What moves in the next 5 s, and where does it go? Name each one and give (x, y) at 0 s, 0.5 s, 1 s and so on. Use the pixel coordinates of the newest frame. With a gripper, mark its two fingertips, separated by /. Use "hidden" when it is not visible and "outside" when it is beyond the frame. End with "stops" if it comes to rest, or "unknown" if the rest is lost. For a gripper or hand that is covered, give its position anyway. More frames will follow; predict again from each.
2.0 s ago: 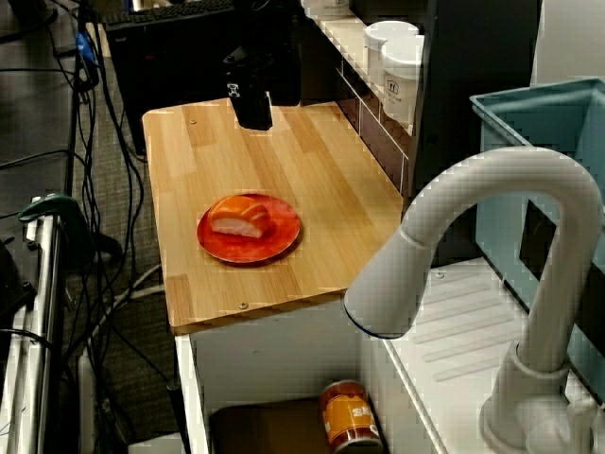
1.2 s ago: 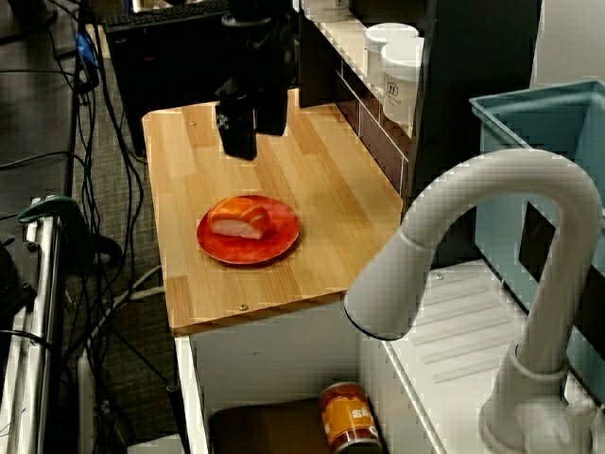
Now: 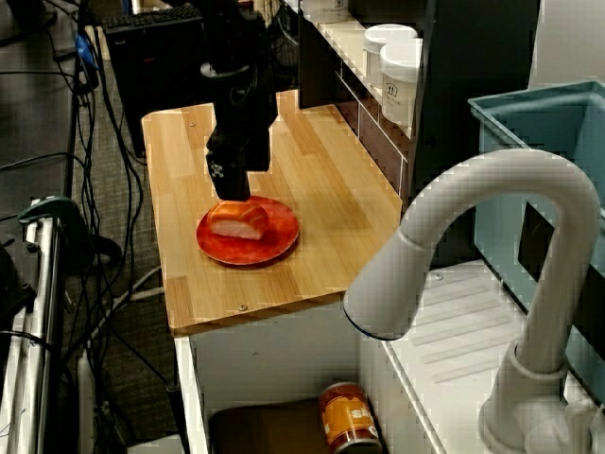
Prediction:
salmon sushi toy: (239, 218) (239, 218) (239, 218) (242, 215) (241, 200) (240, 158) (251, 103) (245, 101) (233, 111) (219, 131) (216, 142)
black robot gripper: (234, 197)/(257, 168) (229, 211)/(251, 181) (224, 219)/(246, 187) (229, 226)/(247, 194) (226, 216)/(241, 187) (220, 174)/(237, 147) (233, 120)/(249, 96) (227, 116)/(243, 93) (215, 126)/(233, 103) (201, 146)/(221, 122) (194, 148)/(220, 124)

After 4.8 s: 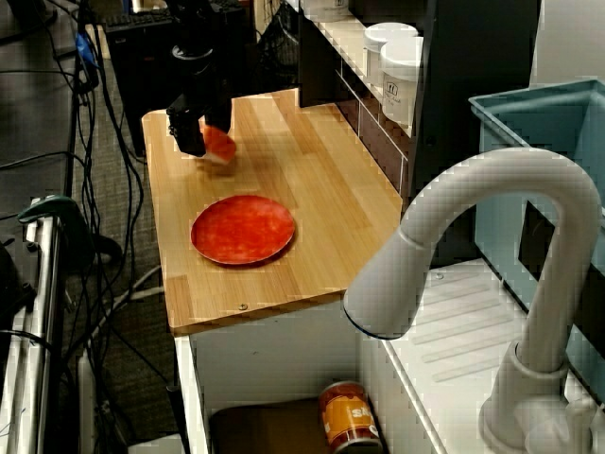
salmon sushi toy: (215, 144) (219, 138) (220, 137) (220, 137) (220, 137) (220, 139) (213, 140) (210, 145) (218, 153) (237, 165) (255, 198)
black robot gripper: (193, 153)/(218, 129) (196, 139)/(223, 117) (198, 128)/(225, 107) (201, 122)/(226, 101) (210, 139)/(233, 115) (211, 152)/(233, 127) (205, 151)/(227, 130) (201, 157)/(226, 135) (208, 170)/(236, 142) (228, 185)/(255, 153) (249, 219)/(274, 184)

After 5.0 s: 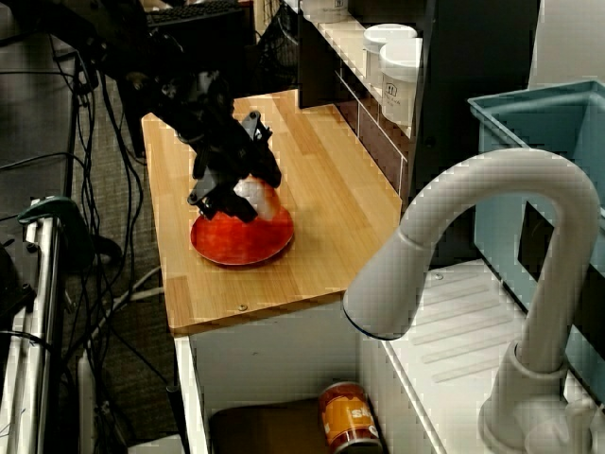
salmon sushi toy: (255, 198) (255, 214) stops
black robot gripper: (249, 219)/(274, 184) (244, 228)/(272, 188) (232, 210)/(262, 172) (218, 203)/(251, 167) (210, 212)/(247, 177) (214, 224)/(249, 189) (217, 236)/(253, 200) (205, 245)/(243, 209) (199, 244)/(238, 209) (207, 230)/(246, 195) (220, 228)/(256, 193)

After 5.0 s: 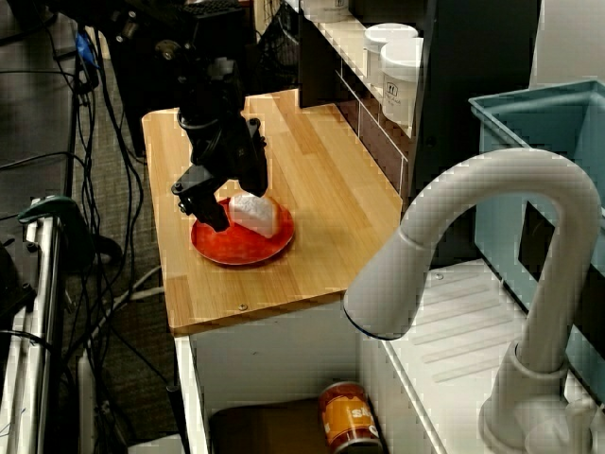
black robot gripper: (220, 228)/(256, 193) (223, 236)/(259, 202) (218, 236)/(256, 201) (214, 241)/(252, 207) (208, 245)/(247, 211) (197, 246)/(238, 213) (183, 245)/(226, 214) (211, 239)/(250, 207) (218, 239)/(257, 206) (215, 241)/(255, 207) (201, 250)/(241, 218)

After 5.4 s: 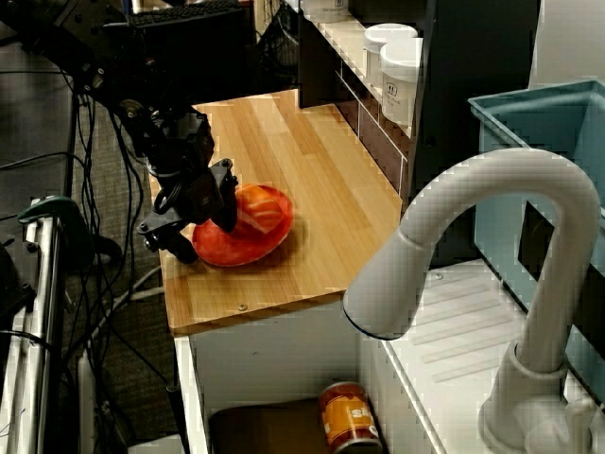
salmon sushi toy: (257, 208) (260, 219) (260, 219) (260, 219) (260, 219) (260, 219) (260, 219) (260, 219) (260, 219) (264, 219) (269, 219)
black robot gripper: (188, 259)/(228, 228) (172, 261)/(213, 229) (184, 232)/(226, 200) (203, 213)/(242, 182) (212, 212)/(250, 181) (219, 214)/(256, 183) (227, 218)/(263, 186) (234, 224)/(269, 193) (236, 227)/(270, 196) (243, 232)/(274, 202) (255, 239)/(281, 210)

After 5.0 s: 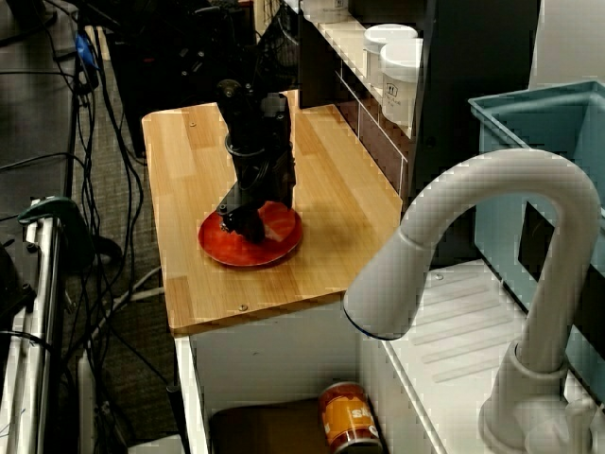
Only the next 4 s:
salmon sushi toy: (269, 219) (261, 211) (265, 165) (262, 124) (249, 120) (236, 130) (229, 140) stops
black robot gripper: (255, 239)/(281, 210) (246, 231)/(272, 201) (250, 186)/(274, 156) (247, 144)/(268, 117) (235, 139)/(254, 112) (223, 143)/(243, 119) (216, 147)/(238, 123) (218, 144)/(239, 122) (222, 136)/(240, 120)

